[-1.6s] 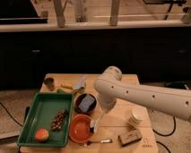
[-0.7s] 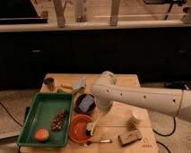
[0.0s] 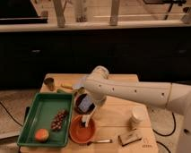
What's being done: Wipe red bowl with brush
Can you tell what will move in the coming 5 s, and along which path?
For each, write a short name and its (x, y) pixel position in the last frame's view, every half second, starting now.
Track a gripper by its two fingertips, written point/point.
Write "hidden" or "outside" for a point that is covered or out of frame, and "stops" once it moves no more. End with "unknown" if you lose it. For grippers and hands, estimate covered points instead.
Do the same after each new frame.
white dish brush: (89, 117) (88, 122) (86, 127) (86, 125) (86, 120) (82, 124) (86, 130) (93, 124) (86, 119) (85, 122) (86, 128)
robot's right gripper: (98, 108)/(97, 107) (87, 111)/(86, 110) (91, 118)/(90, 117) (100, 115)/(99, 114) (97, 108)/(96, 107) (89, 113)/(87, 112) (92, 119)/(90, 118) (102, 113)/(101, 112) (94, 108)/(93, 107) (85, 112)/(84, 111) (93, 116)/(91, 115)

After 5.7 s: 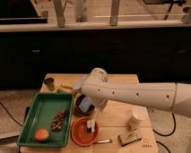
white dish brush: (93, 121) (90, 120) (88, 119) stops
robot's right gripper: (100, 111)/(99, 110) (96, 108)/(94, 107) stops

